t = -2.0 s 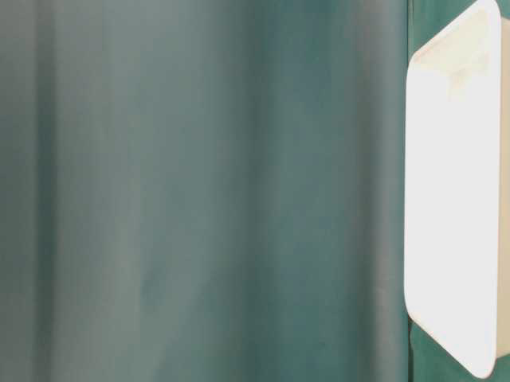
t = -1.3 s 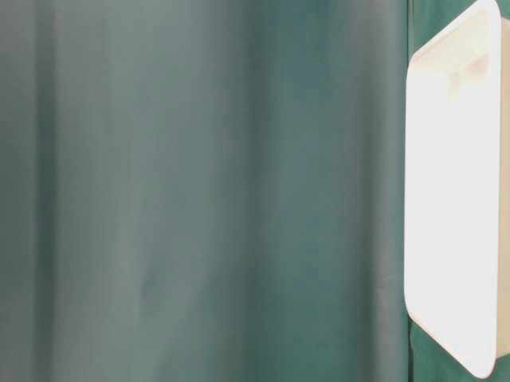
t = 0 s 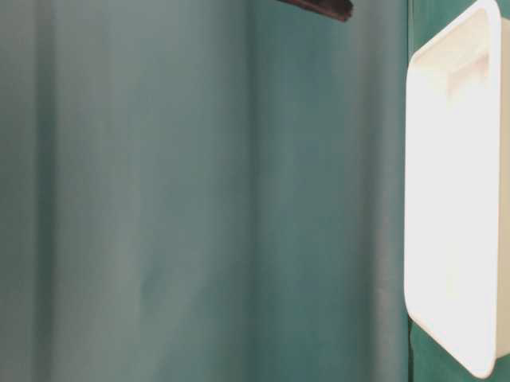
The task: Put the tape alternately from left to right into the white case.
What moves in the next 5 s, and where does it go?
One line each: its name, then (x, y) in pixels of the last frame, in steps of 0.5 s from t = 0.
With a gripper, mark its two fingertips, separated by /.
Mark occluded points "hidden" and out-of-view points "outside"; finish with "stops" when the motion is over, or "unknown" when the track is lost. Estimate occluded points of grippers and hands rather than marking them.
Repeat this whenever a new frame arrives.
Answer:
blue tape roll: hidden hidden hidden hidden hidden hidden hidden hidden hidden (480, 93) (437, 169)
robot's right gripper: outside/(347, 15) outside/(365, 25) (408, 10)/(393, 37) (504, 10)/(464, 40) outside/(503, 53) outside outside outside outside (475, 98)/(461, 103) (418, 183)/(408, 178)

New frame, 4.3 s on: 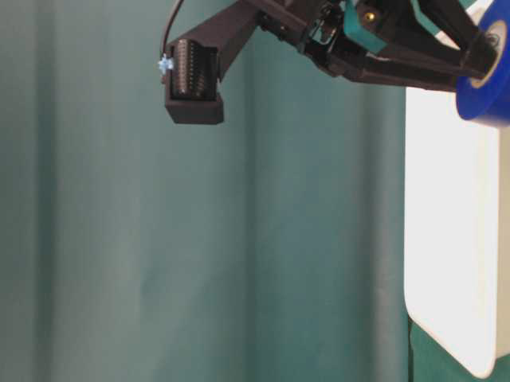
blue tape roll: (497, 62) (454, 138) (445, 172) (460, 176) (479, 178) (488, 178) stops
robot's right gripper: (488, 82)/(473, 87) (418, 160)/(409, 158) (425, 195)/(415, 188) (456, 188)/(445, 182) (456, 191)/(444, 184) (455, 198)/(428, 182) (418, 204)/(393, 191) (432, 182)/(399, 182) (461, 123)/(426, 133) (454, 114)/(423, 129) (462, 114)/(430, 129)

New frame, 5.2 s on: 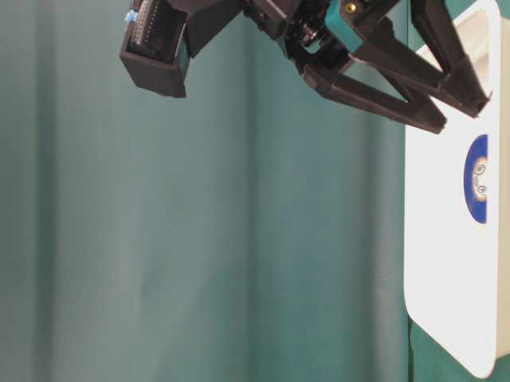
yellow tape roll: hidden hidden hidden hidden hidden hidden hidden (423, 327) (430, 280) (430, 262) (456, 250)
robot's left gripper: outside outside outside outside outside outside outside (400, 319)/(402, 319) (413, 273)/(416, 272) (407, 261)/(409, 259) (403, 257)/(408, 254)
robot's right gripper: (467, 114)/(434, 128) (471, 113)/(438, 128) (481, 112)/(446, 127) (481, 112)/(446, 127) (481, 112)/(446, 127) (485, 109)/(449, 124) (485, 109)/(449, 124) (485, 109)/(449, 124) (489, 110)/(453, 126) (493, 116)/(456, 131) (492, 116)/(455, 132)

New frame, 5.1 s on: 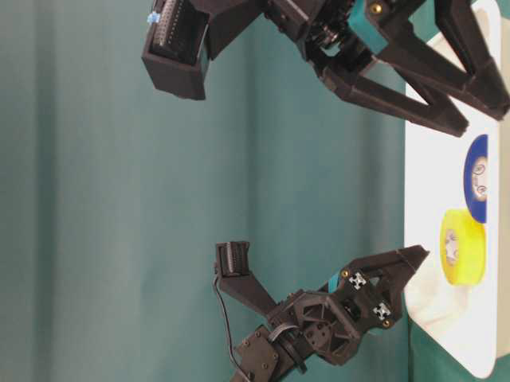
robot's left gripper: (396, 256)/(409, 249) (393, 265)/(414, 256) (387, 284)/(415, 296) (447, 334)/(483, 363) (460, 344)/(500, 380) (469, 348)/outside (473, 349)/outside stops
robot's right gripper: (493, 115)/(456, 131) (493, 116)/(456, 131) (493, 116)/(456, 131) (496, 114)/(459, 130) (501, 111)/(462, 129) outside/(492, 111) outside outside outside outside outside

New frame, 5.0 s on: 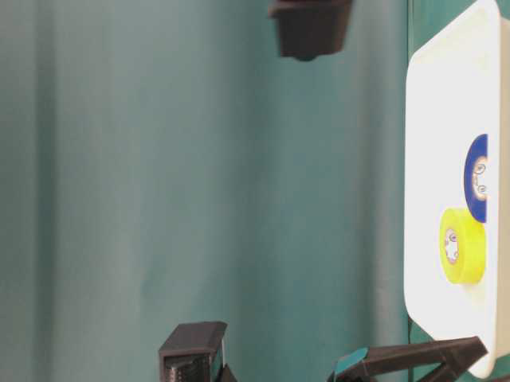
black tape roll: hidden hidden hidden hidden hidden (481, 57) (446, 67) (445, 63) (455, 65) (461, 74) (487, 94)
robot's right gripper: outside outside outside outside outside (449, 84)/(439, 85) (427, 77)/(419, 74) (433, 74)/(425, 69) (441, 77)/(433, 72) (444, 80)/(428, 71) (449, 82)/(424, 70)

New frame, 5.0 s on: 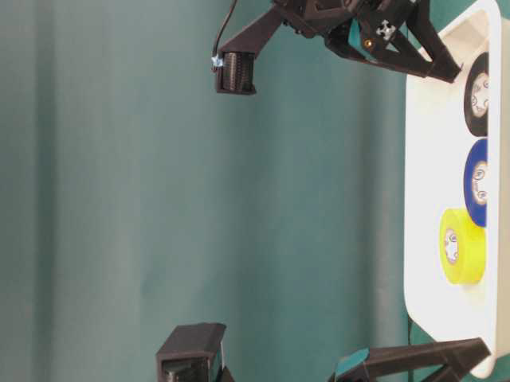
teal tape roll: hidden hidden hidden hidden hidden hidden hidden (449, 267) (395, 218) (395, 197) (410, 193)
robot's left gripper: (476, 349)/outside outside outside outside outside outside outside (450, 279)/(455, 282) (393, 213)/(397, 214) (390, 191)/(395, 192) (414, 187)/(418, 187)
robot's right gripper: (449, 82)/(424, 70) (452, 83)/(424, 79) (466, 78)/(434, 80) (468, 78)/(435, 81) (470, 78)/(437, 81) (474, 77)/(441, 80) (479, 73)/(445, 78) (491, 66)/(454, 76) (502, 58)/(465, 70) outside/(479, 70) outside/(479, 78)

